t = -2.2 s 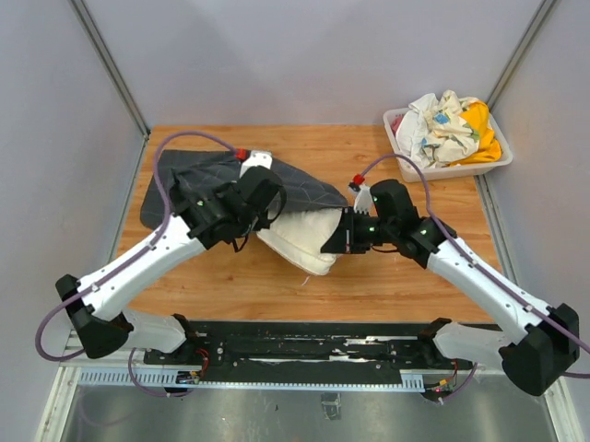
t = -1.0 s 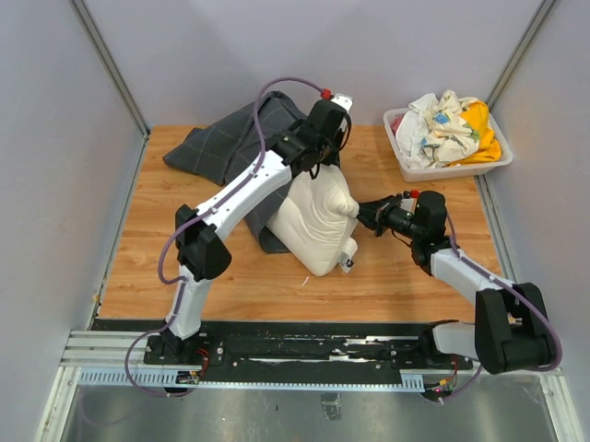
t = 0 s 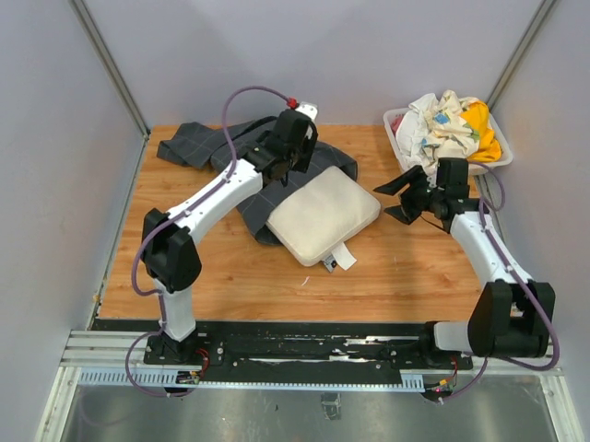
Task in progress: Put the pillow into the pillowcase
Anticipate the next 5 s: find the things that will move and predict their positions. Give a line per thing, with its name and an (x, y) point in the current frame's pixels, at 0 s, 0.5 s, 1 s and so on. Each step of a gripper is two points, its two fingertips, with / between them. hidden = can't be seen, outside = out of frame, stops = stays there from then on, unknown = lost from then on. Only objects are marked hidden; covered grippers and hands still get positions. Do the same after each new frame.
cream pillow: (323, 215) (323, 215) (323, 215) (323, 215) (318, 215) (304, 211) (301, 199) (293, 192) (285, 200) (284, 211) (282, 221)
dark grey checked pillowcase: (257, 171) (258, 170) (258, 170) (258, 170) (257, 170) (256, 167) (263, 170) (264, 169) (237, 184) (228, 215) (230, 221)
robot's left gripper: (288, 153)/(303, 158) (294, 173)/(307, 180) (290, 175)/(303, 182) (294, 174)/(294, 174) (300, 173)/(300, 173) (306, 177)/(306, 177) (317, 167)/(317, 167) (331, 172)/(331, 172) (329, 189)/(329, 189) (330, 192)/(330, 192) (316, 199)/(316, 199)
robot's right gripper: (376, 190)/(385, 209) (375, 206)/(387, 223) (372, 210)/(384, 226) (370, 211)/(382, 226) (332, 221)/(348, 234) (317, 217)/(318, 217) (321, 189)/(322, 190) (315, 188)/(316, 189) (302, 202)/(303, 203) (299, 199)/(300, 200) (317, 211)/(325, 217)

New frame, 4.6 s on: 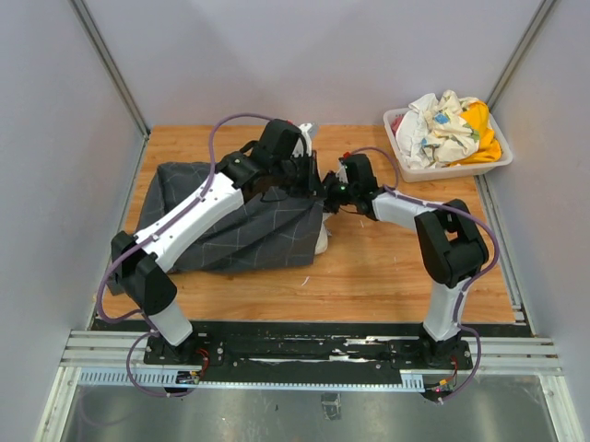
cream pillow: (284, 213) (282, 222) (290, 214) (300, 198) (315, 203) (312, 197) (284, 191) (279, 188) (287, 186) (302, 190) (307, 191)
dark grey checked pillowcase: (228, 219) (230, 221) (235, 211) (253, 200) (262, 196) (259, 193) (240, 190) (235, 184) (244, 184) (250, 184) (253, 184)
robot's left gripper: (326, 195)/(326, 195) (316, 198)/(316, 198) (320, 157)/(320, 157) (312, 135)/(312, 135) (308, 124)/(308, 124) (309, 120)/(309, 120) (307, 120)/(307, 120) (306, 121)/(306, 121) (303, 116)/(303, 116) (285, 107)/(285, 107) (285, 106)/(285, 106)
robot's right gripper: (301, 203)/(302, 204) (320, 211)/(329, 217) (357, 221)/(366, 227) (356, 223)/(364, 229) (358, 220)/(365, 228) (346, 198)/(350, 207) (310, 200)/(315, 206) (300, 208)/(300, 209) (321, 195)/(322, 195) (354, 145)/(355, 146) (365, 201)/(374, 208)

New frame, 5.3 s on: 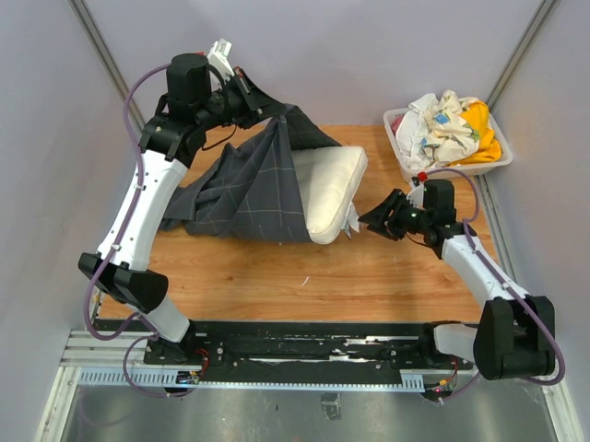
cream pillow: (307, 191) (300, 188) (292, 185) (282, 181) (273, 175) (276, 175) (310, 149) (325, 110) (317, 75) (310, 63) (302, 60)
dark grey checked pillowcase: (253, 184) (247, 181) (239, 177) (231, 173) (221, 169) (226, 171) (266, 171) (333, 147) (324, 115) (310, 107) (302, 108)
robot's left gripper: (284, 106)/(284, 106) (284, 105)/(284, 105) (283, 105)/(283, 105) (282, 107)/(282, 107) (281, 106)/(281, 106) (281, 106)/(281, 106) (276, 88)/(276, 88) (256, 60)/(256, 60) (222, 36)/(222, 36) (215, 39)/(215, 39) outside
robot's right gripper: (360, 218)/(367, 226) (332, 205)/(339, 211) (317, 205)/(325, 211) (302, 203)/(310, 210) (277, 193)/(283, 200) (275, 198)/(275, 199) (328, 173)/(329, 174) (377, 90)/(378, 90) (389, 62)/(389, 63) (405, 31)/(404, 32) (405, 20)/(404, 20)

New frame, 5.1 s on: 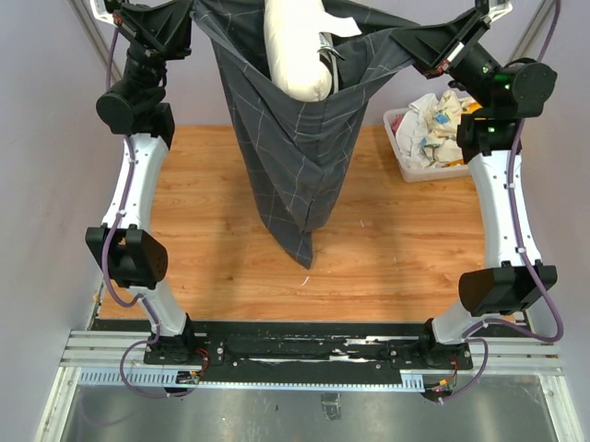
dark grey checked pillowcase: (300, 109) (305, 111) (311, 114) (316, 116) (321, 118) (336, 130) (337, 138) (289, 128) (255, 129) (239, 147) (236, 173)
robot's left gripper: outside outside outside outside outside outside (269, 4)/(269, 4) outside outside (188, 10)/(188, 10) (246, 88)/(246, 88)
robot's right gripper: (394, 29)/(394, 30) (408, 14)/(407, 15) (367, 37)/(366, 38) (437, 17)/(436, 18) (440, 17)/(439, 18) (436, 37)/(436, 38) (434, 56)/(434, 57) (362, 34)/(361, 34) (286, 53)/(285, 53) (302, 121)/(302, 121) (326, 144)/(328, 146)

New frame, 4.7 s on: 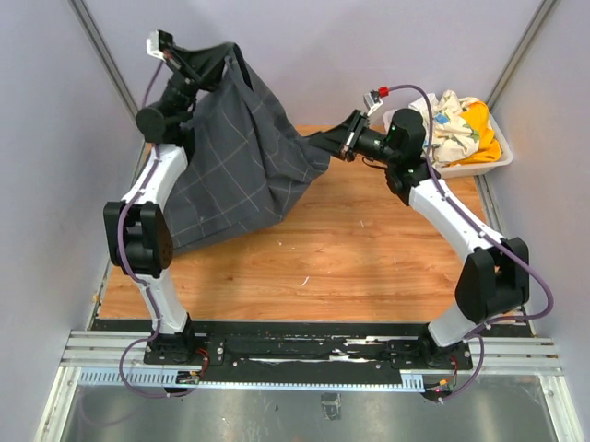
dark grey checked pillowcase: (236, 158) (237, 183) (237, 203) (237, 203) (237, 203) (237, 203) (245, 200) (260, 197) (272, 201) stops
robot's left gripper: (226, 45)/(226, 45) (264, 104)/(264, 104) (323, 162)/(320, 156) (298, 127)/(299, 117) (248, 209)/(253, 195) (234, 264)/(235, 245) (226, 253)/(225, 240) (220, 206)/(221, 201) (216, 197)/(221, 186) (223, 229)/(233, 219) (247, 268)/(260, 262)
robot's right gripper: (311, 139)/(311, 140) (342, 146)/(347, 150) (361, 166)/(371, 172) (358, 165)/(371, 170) (322, 154)/(336, 155) (296, 174)/(312, 173) (282, 192)/(286, 191) (295, 215)/(296, 215) (302, 217)/(315, 217) (320, 247)/(336, 242) (324, 279)/(339, 272)

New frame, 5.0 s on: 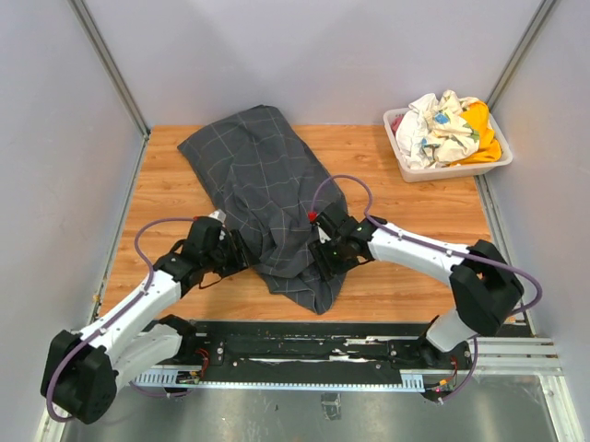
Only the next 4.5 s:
dark grey checked pillowcase: (272, 202) (272, 202) (272, 201) (276, 199) (283, 206) (295, 212) (293, 210) (285, 205) (276, 205) (274, 204)
robot's left gripper: (245, 267)/(258, 260) (258, 271)/(273, 267) (270, 258)/(270, 258) (270, 245)/(270, 245) (262, 265)/(268, 263) (253, 264)/(266, 261) (268, 249)/(274, 247) (241, 234)/(241, 234) (239, 235)/(239, 235) (229, 235)/(229, 235)
robot's right gripper: (324, 278)/(338, 271) (320, 271)/(333, 265) (322, 274)/(326, 272) (342, 259)/(343, 259) (393, 247)/(394, 247) (396, 255)/(416, 256) (366, 250)/(387, 249) (336, 243)/(357, 240) (309, 240)/(317, 239) (344, 222)/(345, 222)

